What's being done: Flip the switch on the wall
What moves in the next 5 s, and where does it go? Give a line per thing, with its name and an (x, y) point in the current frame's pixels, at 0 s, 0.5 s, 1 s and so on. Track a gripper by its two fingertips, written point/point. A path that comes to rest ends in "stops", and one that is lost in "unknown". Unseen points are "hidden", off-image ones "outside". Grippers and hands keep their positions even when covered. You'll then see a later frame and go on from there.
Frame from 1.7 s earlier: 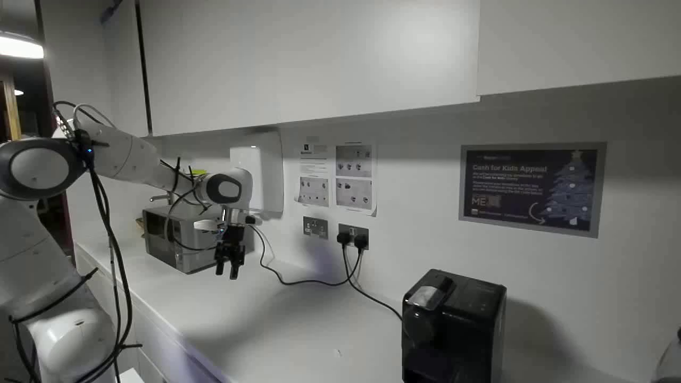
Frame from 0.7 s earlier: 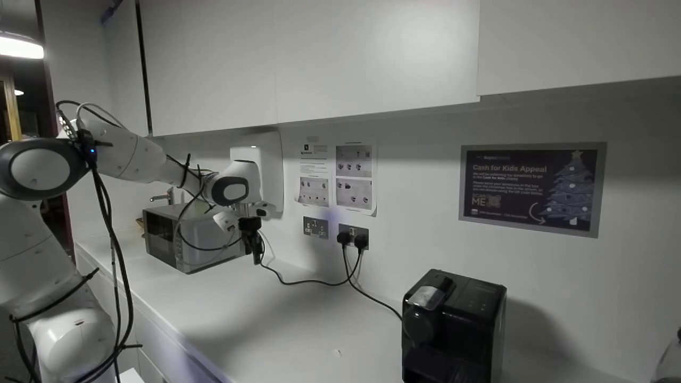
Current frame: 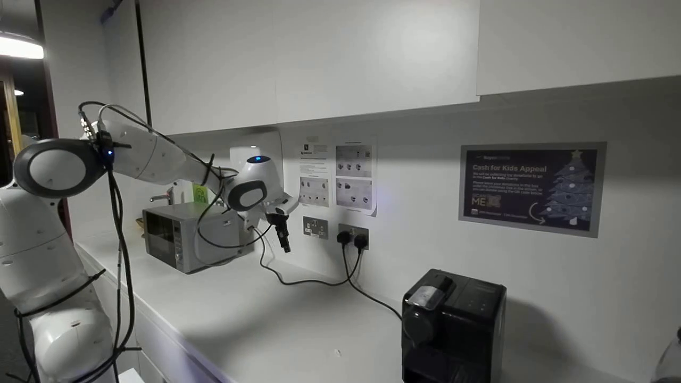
gripper: (288, 252)/(286, 237) (315, 239)/(317, 222) (338, 235)/(340, 227) (344, 231)/(344, 231) (343, 232)/(343, 232) (343, 234)/(343, 234) (348, 231)/(348, 230) stops

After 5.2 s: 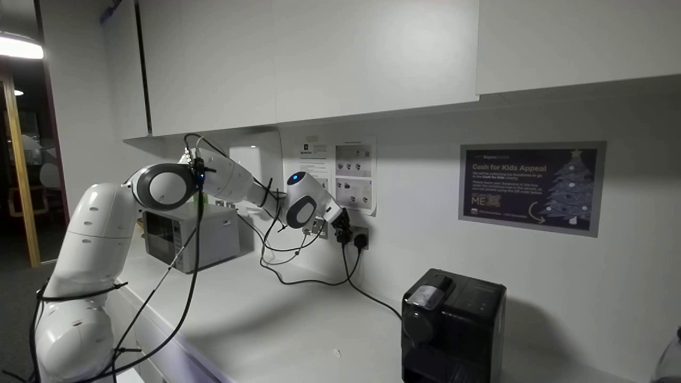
gripper: (353, 233)/(353, 233) (352, 230)/(352, 230) (352, 228)/(353, 228) (356, 231)/(356, 231) (356, 233)/(356, 233) (355, 233)/(355, 233) (354, 233)/(354, 233) (354, 232)/(354, 231) (350, 224)/(350, 224) (346, 220)/(346, 220) (340, 227)/(340, 226)

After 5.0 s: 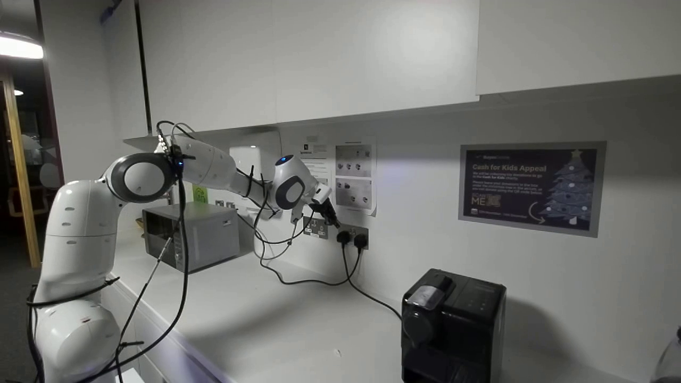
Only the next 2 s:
gripper: (340, 227)/(340, 226) (326, 232)/(326, 232) (311, 241)/(311, 241) (299, 249)/(299, 249) (294, 250)/(294, 250)

